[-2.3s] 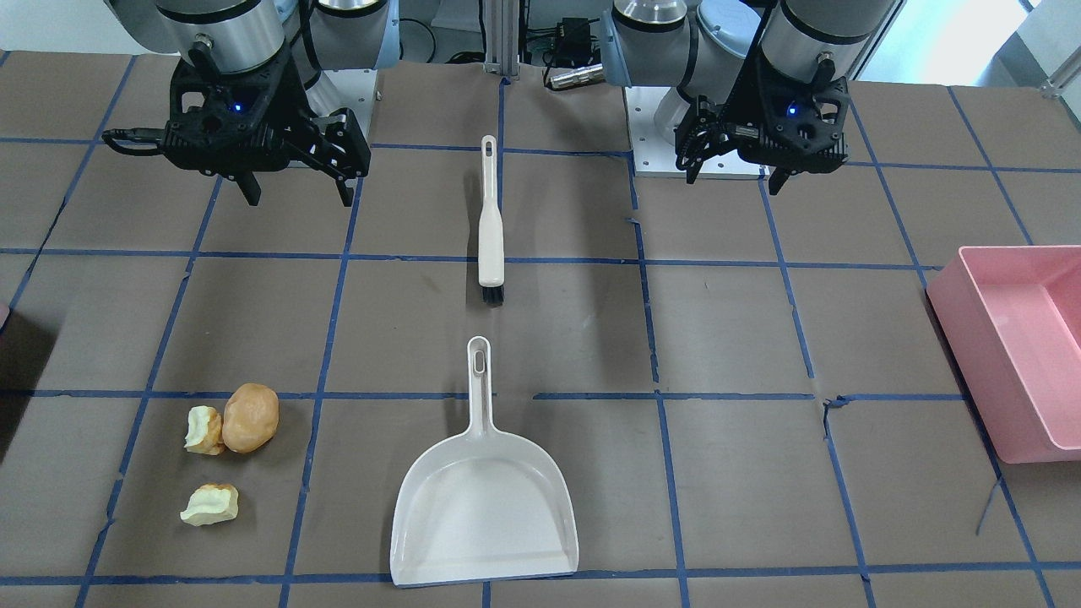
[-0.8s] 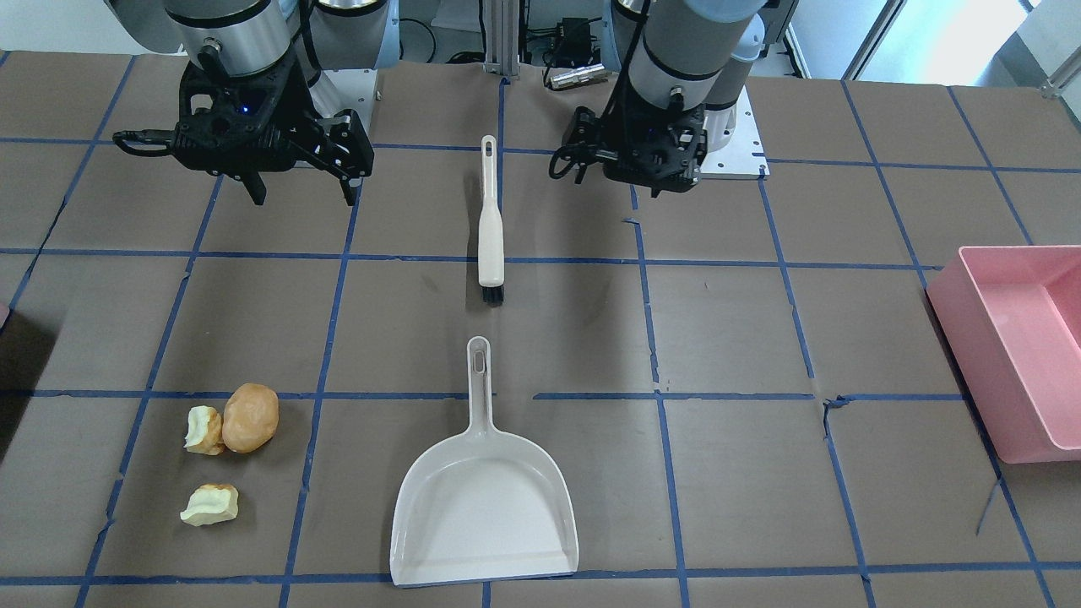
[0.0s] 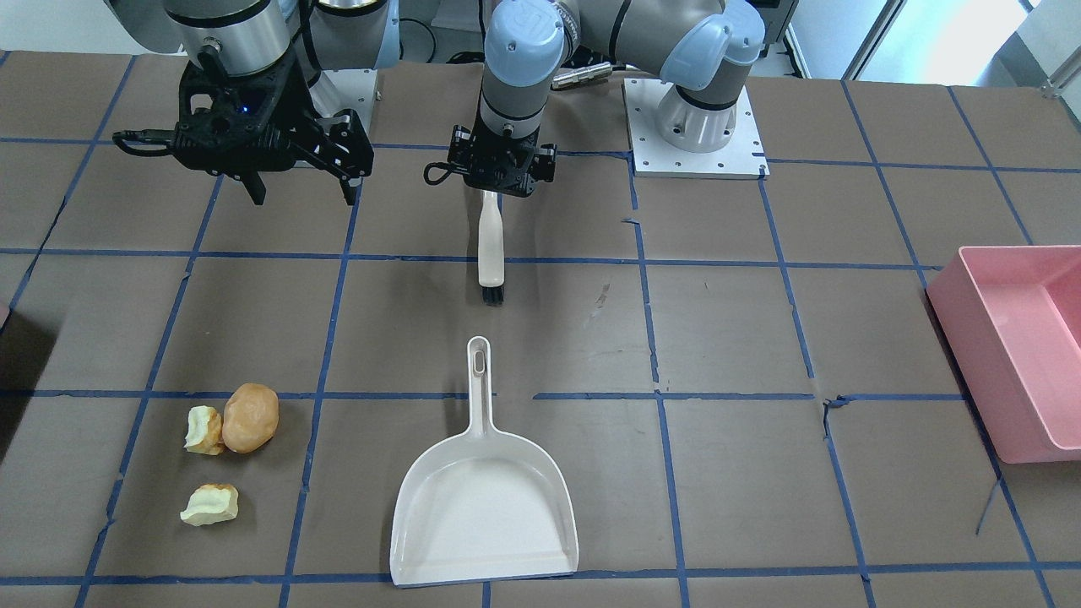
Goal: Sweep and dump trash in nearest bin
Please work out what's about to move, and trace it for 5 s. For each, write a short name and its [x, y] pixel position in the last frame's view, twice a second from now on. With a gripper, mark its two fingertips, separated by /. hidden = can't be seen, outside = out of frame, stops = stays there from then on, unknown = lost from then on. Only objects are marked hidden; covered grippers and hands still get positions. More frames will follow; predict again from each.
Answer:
white hand brush with black bristles: [490, 230] [490, 230] [490, 230] [490, 230] [490, 230] [488, 229] [486, 228] [485, 224] [487, 214] [501, 211] [559, 233]
robot's left gripper: [526, 187]/[470, 176] [521, 187]/[469, 179] [514, 186]/[463, 182] [513, 178]/[462, 175] [511, 174]/[460, 171] [512, 174]/[461, 170] [503, 175]/[470, 173] [494, 175]/[479, 174] [491, 170]/[475, 169] [504, 152]/[487, 151] [551, 151]/[533, 150]
robot's right gripper: [351, 202]/[267, 201] [351, 201]/[266, 200] [351, 201]/[266, 200] [350, 201]/[266, 200] [351, 201]/[267, 200] [352, 201]/[268, 200] [352, 201]/[268, 200] [352, 201]/[268, 200] [349, 202]/[265, 201] [331, 221]/[250, 226] [382, 287]/[309, 300]

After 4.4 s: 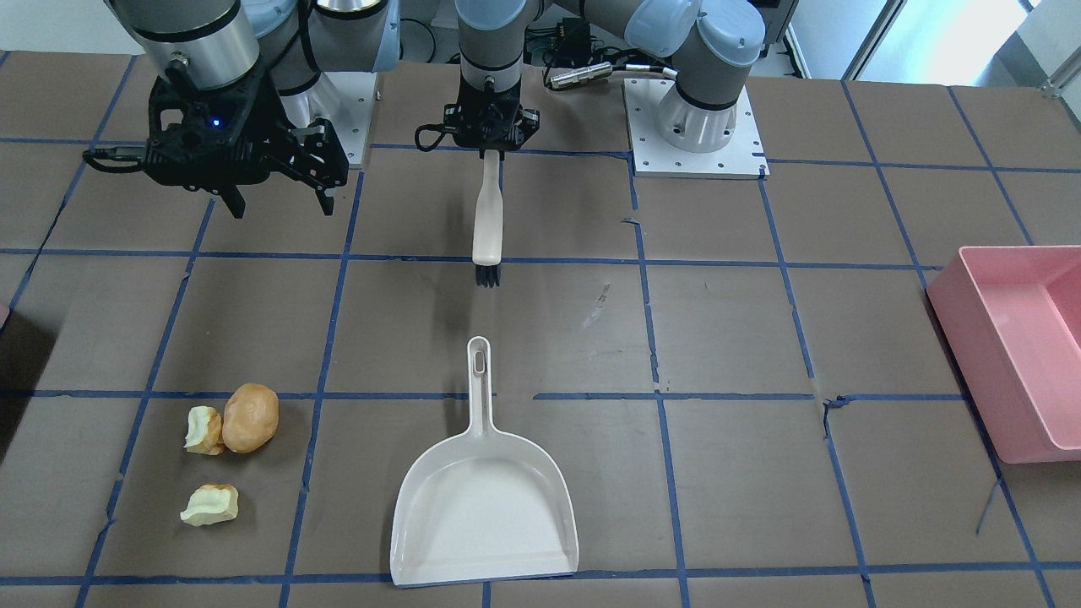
white hand brush with black bristles: [488, 206] [547, 229] [593, 250] [617, 271] [641, 291] [648, 291] [639, 287] [627, 294] [610, 303] [489, 358] [369, 413]
white plastic dustpan: [483, 486] [483, 486] [483, 486] [483, 486] [483, 486] [485, 487] [447, 485] [370, 479] [292, 472] [186, 454] [81, 435]
robot's left gripper: [500, 156]/[484, 155] [536, 146]/[518, 146] [614, 186]/[596, 186] [657, 232]/[638, 232] [647, 230]/[629, 230] [639, 216]/[621, 216] [636, 212]/[618, 211] [640, 214]/[622, 213] [614, 229]/[596, 227] [509, 273]/[489, 271] [402, 314]/[382, 311]
robot's right gripper: [331, 213]/[248, 215] [367, 275]/[293, 286] [445, 329]/[376, 341] [507, 369]/[442, 375] [509, 376]/[447, 381] [502, 380]/[453, 384] [490, 384]/[468, 386] [466, 378]/[442, 382] [273, 340]/[245, 348] [72, 311]/[44, 328] outside

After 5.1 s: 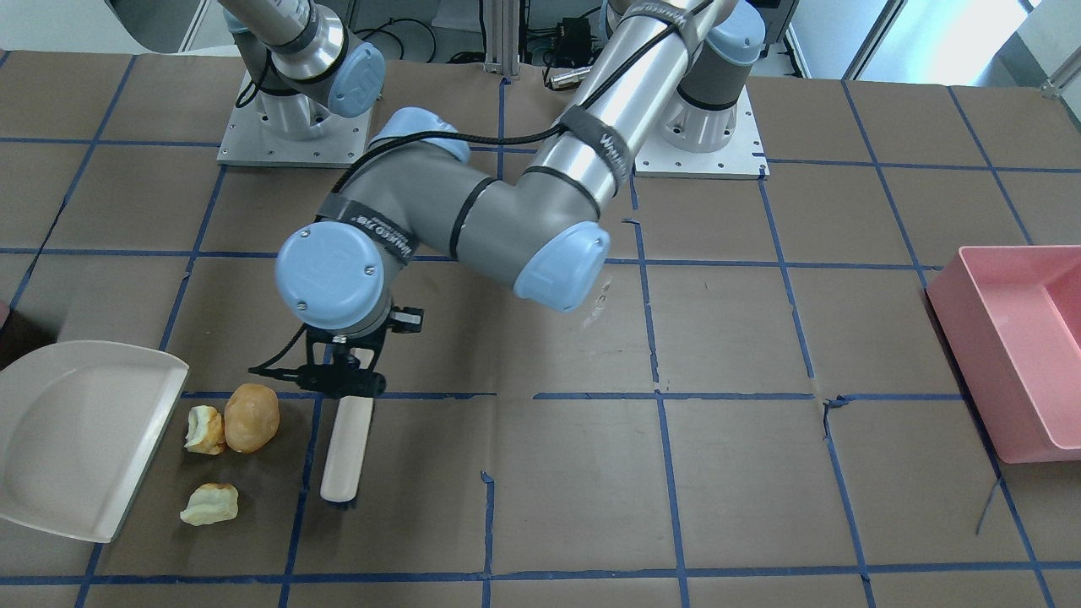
white hand brush with black bristles: [350, 422] [315, 413] [281, 404] [244, 396] [199, 391] [181, 397] [219, 421] [249, 445] [266, 466] [244, 442] [209, 403]
white plastic dustpan: [64, 432] [69, 443] [73, 453] [78, 462] [85, 465] [90, 470] [90, 475] [91, 480] [95, 485] [102, 486] [110, 486]
brown potato: [250, 417] [238, 412] [227, 407] [207, 404] [165, 405] [139, 407] [146, 411] [154, 415] [163, 420] [152, 424] [134, 429]
bread chunk with golden crust: [204, 431] [195, 431] [186, 432] [177, 435] [171, 446] [170, 454] [180, 460] [189, 464] [196, 469] [185, 467] [169, 464]
pale yellow bread chunk: [209, 503] [209, 503] [209, 503] [209, 503] [209, 503] [209, 504] [208, 504] [209, 505] [212, 506] [195, 504] [171, 500]
robot's left gripper: [385, 322]/[365, 320] [326, 345]/[306, 342] [307, 338]/[288, 336] [275, 321]/[256, 319] [238, 308]/[218, 305] [197, 296]/[176, 291] [221, 295]/[201, 291] [302, 364]/[281, 362] [307, 386]/[287, 385] [277, 352]/[258, 351] [246, 324]/[227, 321]

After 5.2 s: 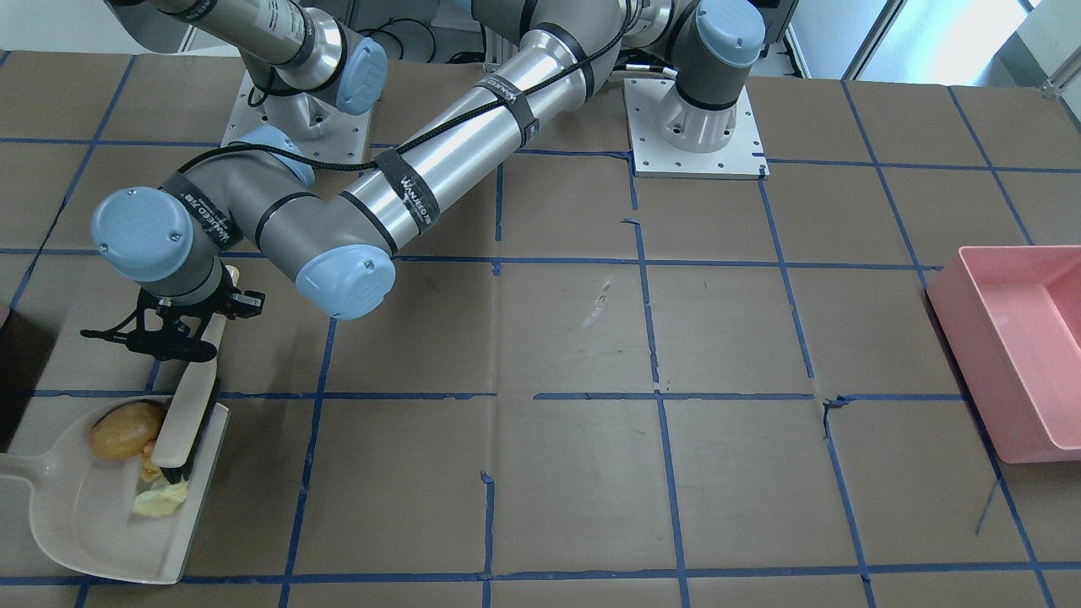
white hand brush with black bristles: [194, 387] [193, 382] [202, 377] [335, 356] [469, 335] [493, 307] [503, 279] [507, 261] [505, 260] [503, 256] [501, 247]
robot's left gripper: [232, 314]/[212, 311] [204, 291]/[184, 286] [246, 308]/[226, 304] [358, 317]/[337, 316] [473, 261]/[453, 262] [529, 182]/[512, 184] [528, 185]/[512, 187] [509, 203]/[492, 202] [514, 204]/[499, 202] [513, 201]/[498, 199] [510, 188]/[495, 187]

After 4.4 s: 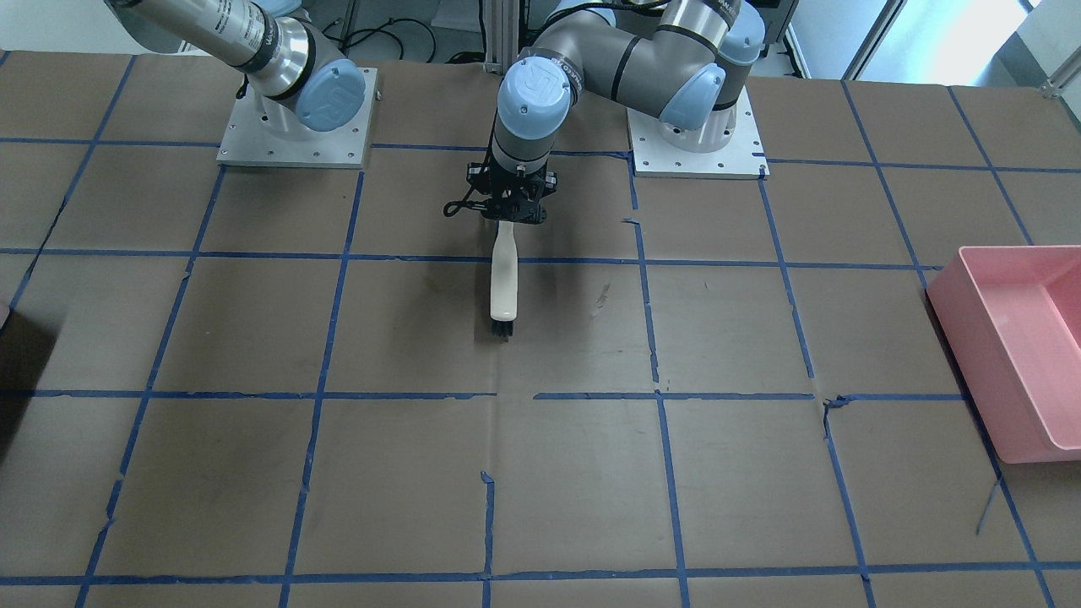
white hand brush with black bristles: [503, 258] [501, 249] [499, 239] [498, 234] [497, 233] [491, 232] [489, 231] [489, 230] [488, 230] hidden hidden
white plastic dustpan: hidden hidden hidden hidden [48, 400] [95, 450] [178, 464] [272, 468] [367, 472] [457, 476] [491, 478]
robot's left gripper: [513, 202]/[498, 200] [513, 192]/[498, 191] [506, 181]/[491, 179] [507, 175]/[492, 174] [506, 176]/[492, 174] [512, 176]/[485, 174] [520, 179]/[467, 173] [545, 191]/[482, 182] [671, 236]/[599, 226] [818, 247]/[739, 242] [865, 243]/[782, 238]
robot's right gripper: outside outside outside outside outside [40, 317]/[11, 329] [120, 344]/[91, 354] [266, 356]/[239, 361] [364, 350]/[338, 352] [467, 355]/[443, 357] [496, 364]/[473, 366]

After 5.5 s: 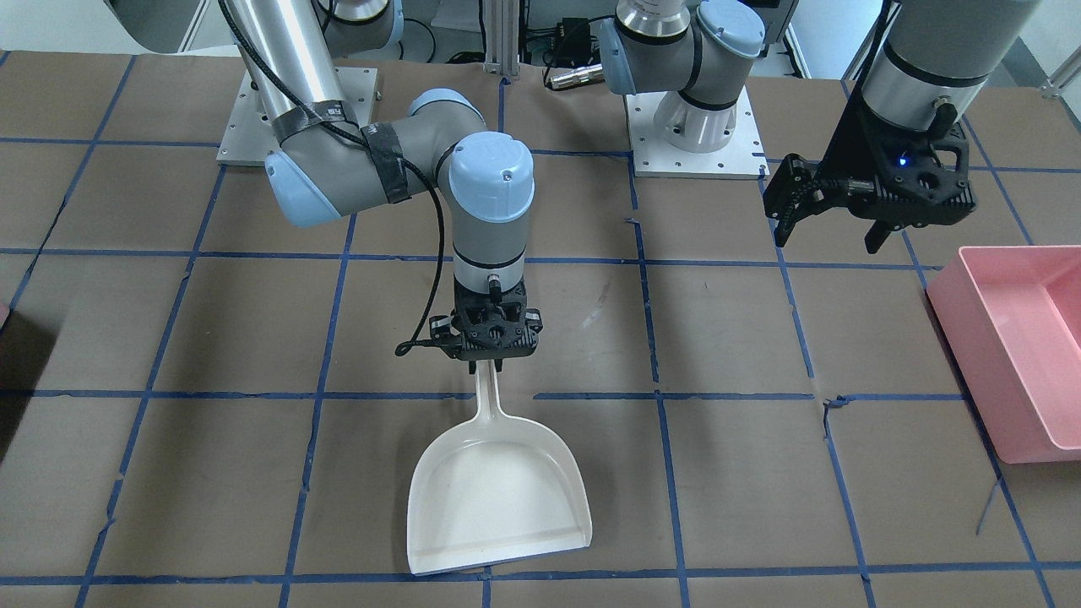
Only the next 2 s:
robot's left gripper: [862, 248]/[779, 243] [857, 252]/[775, 243] [851, 254]/[769, 245] [812, 260]/[732, 248] [769, 252]/[691, 249]
robot's right gripper: [495, 368]/[473, 370] [499, 369]/[461, 372] [480, 341]/[417, 342] [380, 236]/[309, 235] [337, 215]/[257, 213]

